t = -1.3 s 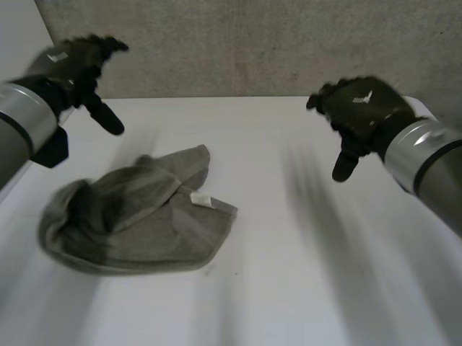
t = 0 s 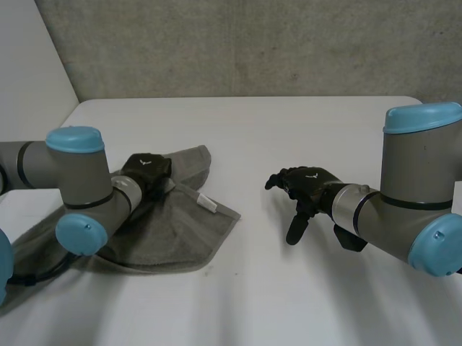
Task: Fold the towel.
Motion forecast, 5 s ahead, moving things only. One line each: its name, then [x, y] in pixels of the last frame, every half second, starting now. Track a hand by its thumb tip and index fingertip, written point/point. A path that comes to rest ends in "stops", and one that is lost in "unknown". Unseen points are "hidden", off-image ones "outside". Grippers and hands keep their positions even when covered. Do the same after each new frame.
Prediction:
gray towel: [130, 222] [142, 198] [154, 179] [172, 181] [242, 194] [266, 214] [269, 218] [266, 174] [270, 169] [268, 182] [259, 177]
left robot hand: [160, 196]/[167, 180] [154, 89]/[164, 74] [151, 29]/[164, 13] [134, 63]/[144, 49] [137, 174]/[144, 158] [127, 209]/[137, 191] [122, 208]/[132, 189] [95, 151]/[106, 133] [95, 141]/[106, 128] [109, 172]/[120, 161] [112, 193]/[125, 180]
right robot hand: [292, 241]/[267, 187] [254, 197]/[237, 142] [203, 168]/[191, 123] [218, 177]/[207, 148] [280, 223]/[263, 194] [336, 233]/[320, 184] [361, 274]/[342, 227] [412, 188]/[397, 157] [418, 135]/[403, 119] [388, 168]/[372, 152] [367, 203]/[348, 181]

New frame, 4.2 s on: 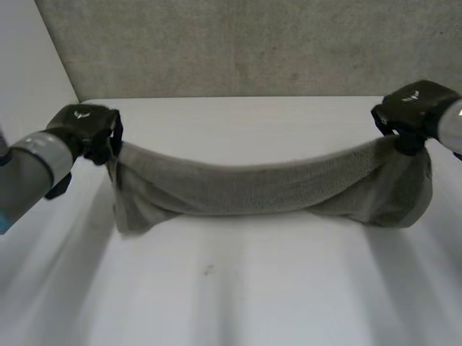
gray towel: [274, 186] [264, 180] [255, 174] [256, 171] [253, 173] [253, 173] [253, 173] [251, 174] [250, 175] [249, 177] [254, 54]
left robot hand: [107, 159]/[117, 149] [110, 180]/[122, 168] [113, 202]/[127, 187] [124, 217]/[149, 165] [144, 212]/[159, 148] [135, 228]/[154, 165] [127, 227]/[147, 178] [105, 192]/[122, 154] [82, 156]/[98, 130] [60, 121]/[74, 107] outside
right robot hand: [401, 148]/[385, 134] [380, 182]/[362, 163] [358, 217]/[339, 192] [364, 203]/[353, 183] [363, 203]/[354, 185] [373, 200]/[365, 183] [373, 197]/[366, 181] [388, 173]/[379, 157] [404, 150]/[391, 133] [420, 127]/[404, 110] outside

